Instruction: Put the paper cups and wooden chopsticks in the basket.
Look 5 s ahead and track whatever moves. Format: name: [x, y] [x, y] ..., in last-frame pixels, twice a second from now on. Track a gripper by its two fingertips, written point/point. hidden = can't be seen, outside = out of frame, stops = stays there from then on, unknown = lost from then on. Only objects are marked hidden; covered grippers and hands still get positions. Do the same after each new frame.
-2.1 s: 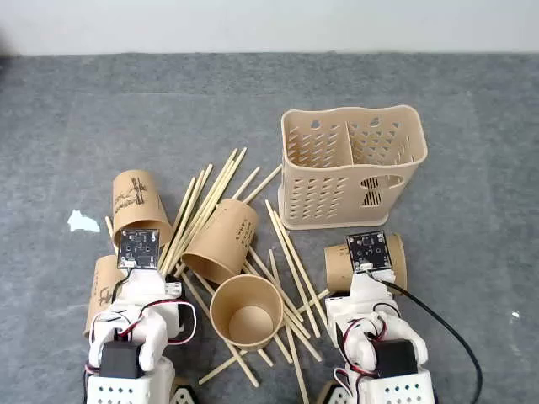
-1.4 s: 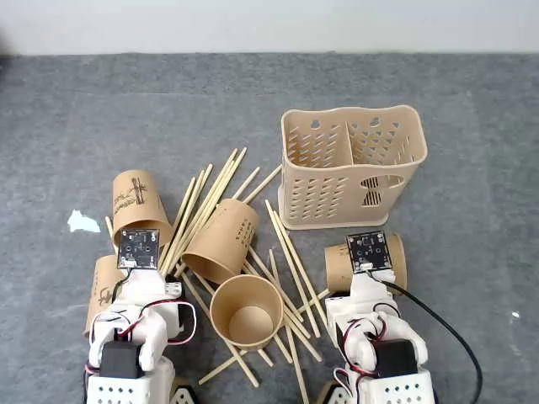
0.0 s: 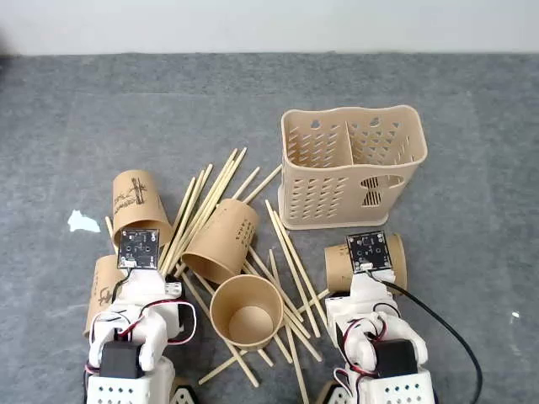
brown paper cup: [247, 312] [247, 312] [247, 312] [247, 312] [247, 312] [244, 313] [244, 305] [276, 249] [340, 167] [384, 142] [397, 136]
brown paper cup: [366, 265] [364, 255] [362, 249] [366, 262] [367, 269] stops
right gripper: [352, 284]/[360, 284] [360, 265]/[368, 265] [361, 253]/[369, 253] [329, 269]/[341, 267] [294, 285]/[312, 277] [272, 295]/[290, 287] [269, 293]/[281, 287] [311, 241]/[320, 238] [375, 162]/[387, 161] [411, 154]/[420, 155] [417, 150]/[425, 152]

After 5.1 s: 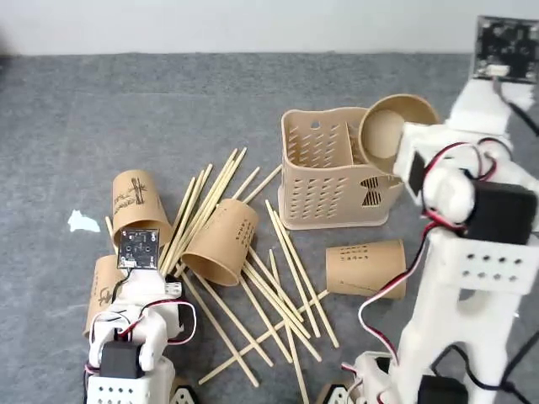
brown paper cup: [398, 136] [398, 136] [385, 143] stops
brown paper cup: [221, 242] [221, 242] [221, 242] [221, 242] [221, 242] [221, 241] [223, 236] [224, 231] [225, 223] [225, 213] [227, 194]
wooden chopstick: [234, 213] [234, 213] [234, 213] [234, 213] [234, 213] [234, 213] [234, 213] [234, 213] [237, 215] [241, 219] [243, 221]
right gripper: [417, 150]/[425, 151] [408, 145]/[418, 146] [397, 135]/[413, 136] [360, 165]/[381, 163] [298, 223]/[319, 214] [247, 268]/[267, 255] [239, 267]/[256, 255] [231, 266]/[245, 255] [235, 253]/[246, 244] [246, 233]/[255, 226] [259, 210]/[266, 205]

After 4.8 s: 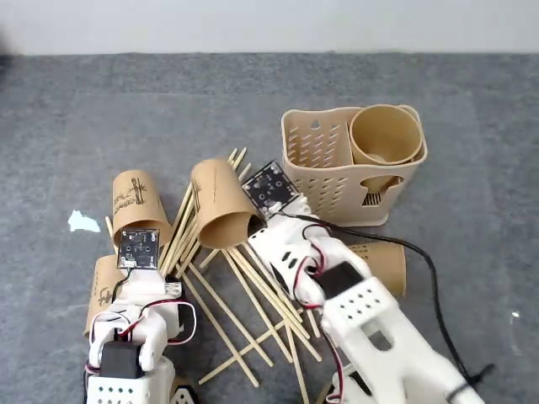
brown paper cup: [225, 205] [229, 179] [296, 180] [345, 168] [354, 160] [369, 148] [379, 140] [384, 141] [398, 132] [393, 135] [386, 138]
right gripper: [252, 221]/[259, 215] [269, 195]/[277, 190] [334, 205]/[344, 200] [380, 188]/[392, 185] [389, 178]/[399, 176] [401, 166]/[411, 166] [406, 159]/[415, 160] [404, 161]/[413, 163] [407, 151]/[416, 154] [401, 145]/[411, 147] [395, 145]/[407, 146]

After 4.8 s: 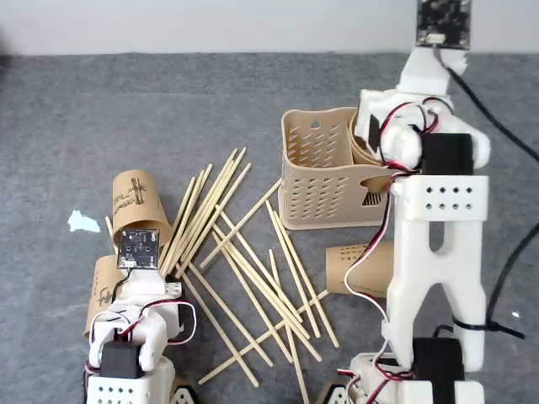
brown paper cup: [367, 269] [367, 269] [367, 269] [367, 269] [367, 269] [355, 268] [340, 264] [340, 257] [340, 252] stops
right gripper: [396, 141]/[406, 142] [393, 151]/[409, 152] [394, 156]/[418, 156] [399, 206]/[424, 208] [392, 246]/[416, 248] [381, 265]/[406, 266] [376, 261]/[403, 261] [376, 256]/[408, 256] [378, 264]/[409, 265] [357, 269]/[387, 267] [368, 261]/[398, 259]

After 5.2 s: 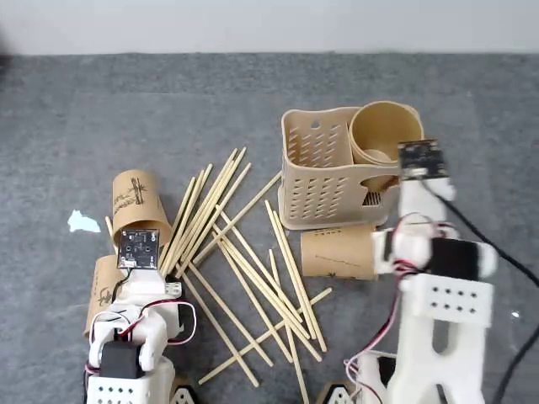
brown paper cup: [340, 252] [340, 252] [312, 252] [297, 249] [287, 245] [283, 232] [277, 226] [277, 226] [280, 225] [285, 224] hidden
wooden chopstick: [290, 269] [290, 269] [271, 274] [269, 275] stops
wooden chopstick: [299, 281] [299, 281] [279, 284] [277, 284] stops
wooden chopstick: [288, 327] [288, 327] [280, 327] [279, 328] stops
right gripper: [383, 255]/[413, 253] [378, 271]/[406, 268] [344, 268]/[372, 263] [322, 262]/[339, 255] [300, 253]/[314, 246] [283, 237]/[299, 229] [272, 225]/[294, 213] [270, 227]/[296, 212] [266, 232]/[289, 217] [261, 237]/[280, 224] [271, 235]/[280, 228]

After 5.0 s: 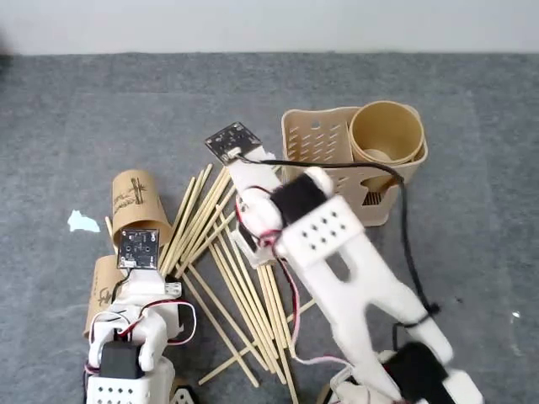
brown paper cup: hidden [305, 194] [379, 158] [416, 129] [411, 121] [409, 123] [402, 108] hidden [388, 133] stops
right gripper: [269, 236]/[279, 228] [293, 228]/[303, 219] [361, 186]/[371, 178] [399, 156]/[409, 147] [399, 147]/[408, 139] [398, 146]/[407, 137] [386, 128]/[398, 118] [379, 142]/[402, 124] [371, 164]/[395, 150] [365, 233]/[384, 227] [355, 263]/[371, 258]

